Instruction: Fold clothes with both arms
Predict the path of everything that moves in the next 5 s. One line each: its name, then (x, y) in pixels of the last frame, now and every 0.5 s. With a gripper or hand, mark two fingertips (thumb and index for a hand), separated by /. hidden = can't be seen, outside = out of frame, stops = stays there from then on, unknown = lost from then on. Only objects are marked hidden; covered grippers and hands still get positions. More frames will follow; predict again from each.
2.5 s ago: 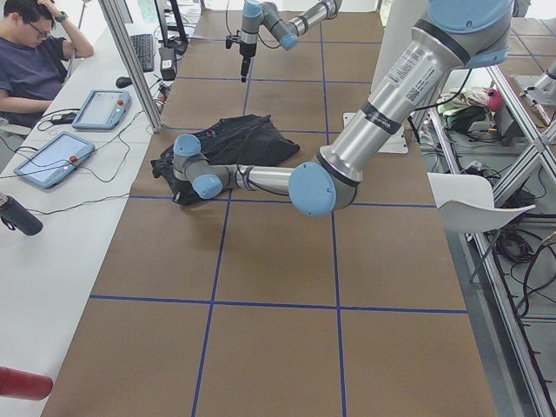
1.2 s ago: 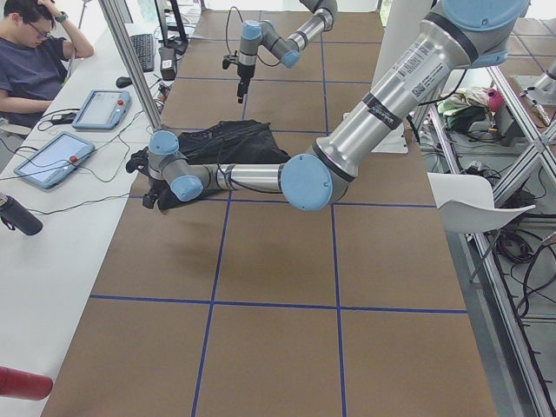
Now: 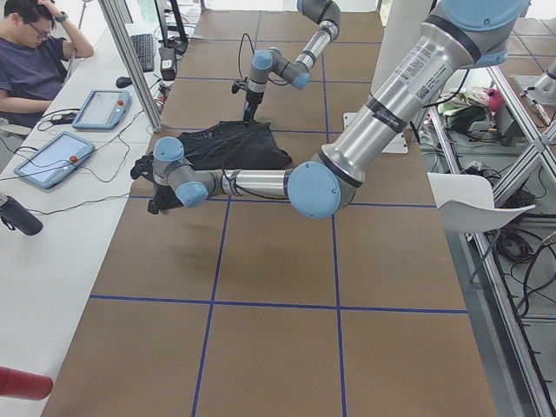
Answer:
black T-shirt: (220, 157) (226, 154) (231, 150) (237, 147) (246, 143) (255, 140) stops
robot's right gripper: (247, 126)/(251, 118) (248, 125)/(251, 121) (251, 122)/(251, 121) (273, 112)/(274, 111) (293, 110)/(293, 109) (300, 111)/(300, 110) (296, 112)/(298, 106) (289, 119)/(288, 107) (286, 127)/(282, 113) (286, 128)/(281, 114) (290, 129)/(284, 114)

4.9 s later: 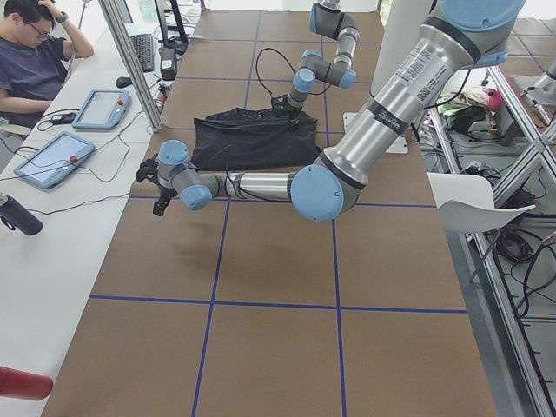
robot's right gripper: (290, 129)/(284, 114) (290, 124)/(284, 110) (290, 117)/(284, 103) (294, 108)/(287, 95) (297, 102)/(290, 89) (286, 112)/(281, 97) (274, 127)/(269, 111) (279, 124)/(274, 108) (283, 124)/(277, 107) (281, 122)/(275, 106) (277, 115)/(271, 99)

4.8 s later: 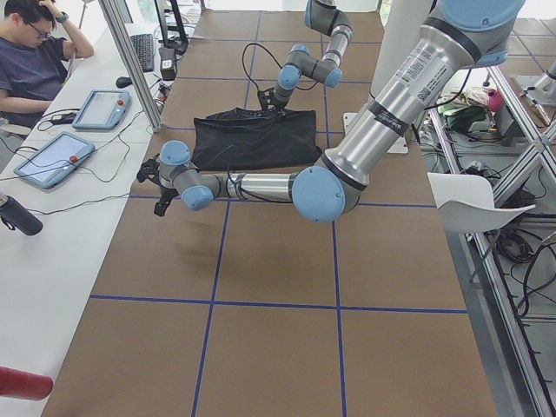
robot's left gripper: (162, 213)/(175, 195) (163, 213)/(175, 195) (164, 213)/(176, 195) (164, 213)/(176, 195) (165, 212)/(177, 194) (165, 212)/(178, 194) (166, 212)/(178, 194) (166, 211)/(178, 193) (175, 200)/(185, 181) (220, 183)/(225, 163) (271, 174)/(272, 154)
robot's right gripper: (278, 119)/(272, 103) (280, 105)/(274, 89) (283, 100)/(276, 85) (261, 111)/(255, 95) (237, 123)/(233, 107) (227, 127)/(224, 111) (225, 122)/(221, 105) (230, 109)/(225, 93) (240, 101)/(239, 87) (267, 97)/(267, 86) (286, 100)/(287, 89)

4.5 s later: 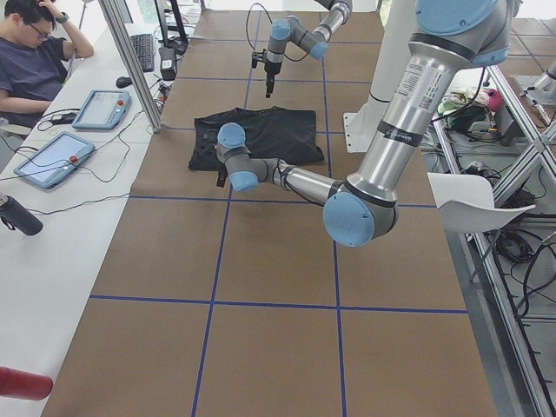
robot's left gripper: (221, 182)/(226, 162) (272, 174)/(273, 154) (307, 162)/(305, 143) (314, 163)/(310, 145) (320, 160)/(316, 148) (318, 154)/(318, 153) stops
robot's right gripper: (268, 97)/(267, 86) (287, 100)/(287, 89) (290, 102)/(290, 91) (290, 102)/(290, 92) (291, 102)/(290, 92) (291, 102)/(291, 92) (291, 103)/(291, 93) (292, 103)/(292, 93) (294, 105)/(295, 95) (300, 111)/(302, 101) (301, 114)/(303, 105)

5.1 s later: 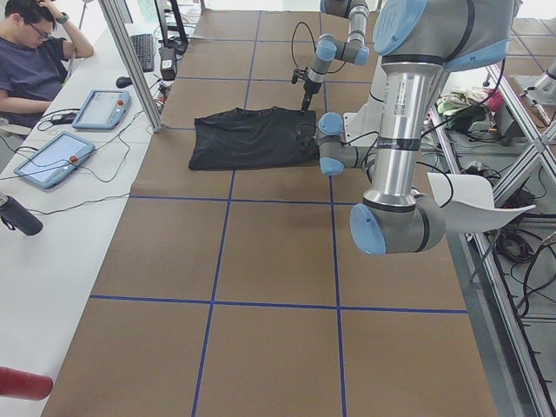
black T-shirt: (255, 140) (255, 140) (255, 140) (255, 140) (262, 136) (270, 133) (274, 131) (266, 132) (258, 133) (252, 132) (247, 131)
robot's left gripper: (316, 154)/(316, 153) (316, 154)/(316, 153) (316, 154)/(316, 153) (316, 154)/(316, 153) (321, 145)/(320, 144) (332, 131)/(332, 130) (316, 127)/(315, 127) (279, 130)/(279, 129) (253, 135)/(253, 135) (234, 139)/(234, 138) (226, 148)/(226, 148)
robot's right gripper: (301, 114)/(303, 105) (299, 117)/(301, 110) (298, 116)/(299, 111) (298, 113)/(298, 112) (304, 108)/(304, 107) (323, 93)/(323, 93) (312, 90)/(312, 90) (283, 95)/(283, 94) (260, 95)/(260, 94) (243, 97)/(243, 97) (235, 100)/(235, 99)

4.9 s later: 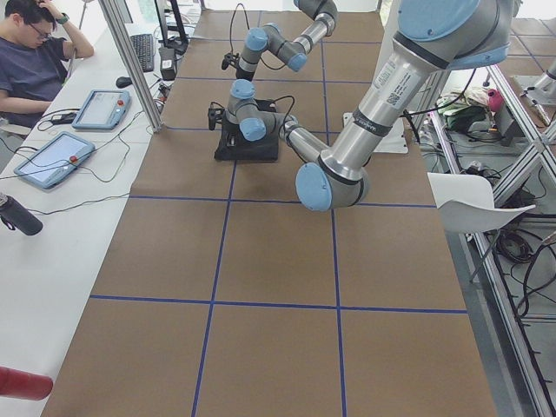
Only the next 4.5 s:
person's hand: (48, 12)/(38, 3) (48, 12)/(39, 3) (48, 11)/(39, 2) (45, 12)/(36, 3) (32, 18)/(24, 9) (23, 23)/(16, 14) (22, 25)/(16, 18) (25, 26)/(20, 19) (28, 26)/(24, 20) (31, 27)/(28, 21)
robot's left gripper: (227, 147)/(227, 147) (221, 149)/(222, 139) (221, 151)/(225, 133) (222, 157)/(227, 139) (222, 158)/(227, 140) (222, 158)/(227, 140) (222, 157)/(227, 139) (224, 164)/(230, 146) (213, 196)/(225, 179) (212, 259)/(227, 237)
robot's right gripper: (236, 99)/(236, 99) (228, 102)/(230, 99) (227, 99)/(233, 91) (242, 116)/(246, 106) (242, 124)/(245, 115) (223, 112)/(223, 111) (207, 102)/(207, 101) (206, 91)/(210, 83) (231, 65)/(231, 54) (255, 38)/(253, 29)

